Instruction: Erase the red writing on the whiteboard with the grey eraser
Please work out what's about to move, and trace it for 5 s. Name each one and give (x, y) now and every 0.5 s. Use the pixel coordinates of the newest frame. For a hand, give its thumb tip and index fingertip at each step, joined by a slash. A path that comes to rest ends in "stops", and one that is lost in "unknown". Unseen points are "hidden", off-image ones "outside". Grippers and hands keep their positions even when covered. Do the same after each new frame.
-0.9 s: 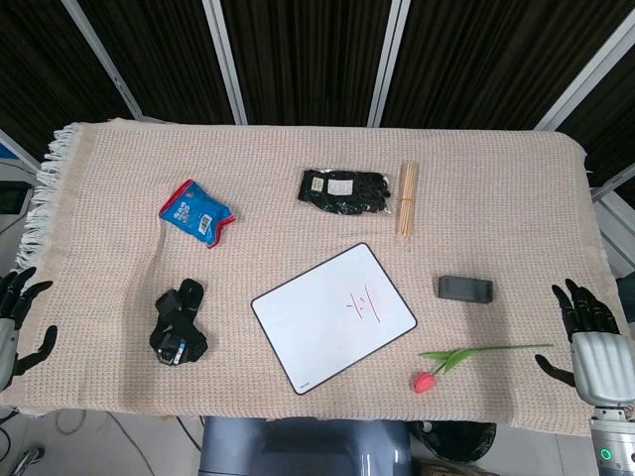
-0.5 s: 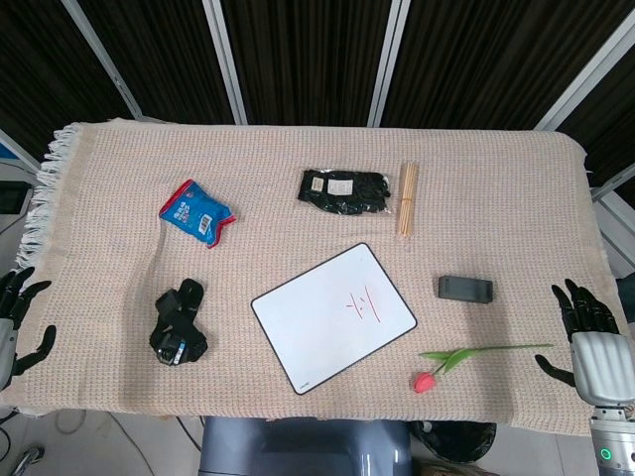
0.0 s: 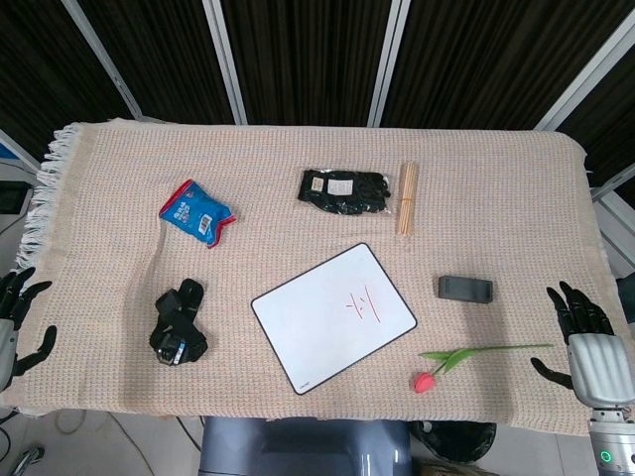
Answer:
grey eraser: (465, 290) (465, 290) (465, 290) (465, 290) (465, 290) (465, 288) (460, 283) (419, 281) (367, 285) (354, 286) (365, 308)
right hand: (532, 359)/(548, 288) (511, 356)/(519, 283) (488, 327)/(489, 259) (472, 312)/(469, 256) (465, 307)/(462, 264) (460, 302)/(456, 269) (455, 297)/(451, 268) (416, 294)/(410, 266) (365, 298)/(356, 272) (353, 300)/(342, 274) (364, 322)/(353, 296)

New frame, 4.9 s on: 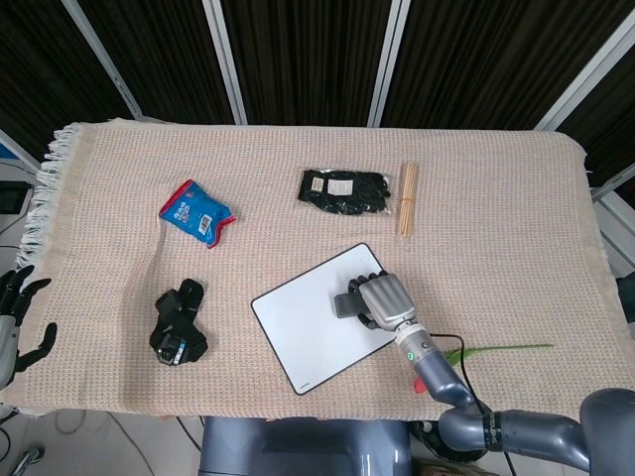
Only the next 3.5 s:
grey eraser: (361, 302) (381, 328) (396, 301) (418, 278) (451, 272) (454, 277) stops
right hand: (359, 316)/(349, 291) (381, 342)/(370, 315) (395, 315)/(386, 287) (415, 292)/(408, 264) (446, 288)/(441, 254) (455, 299)/(446, 240) (489, 304)/(492, 235) (521, 344)/(534, 273)

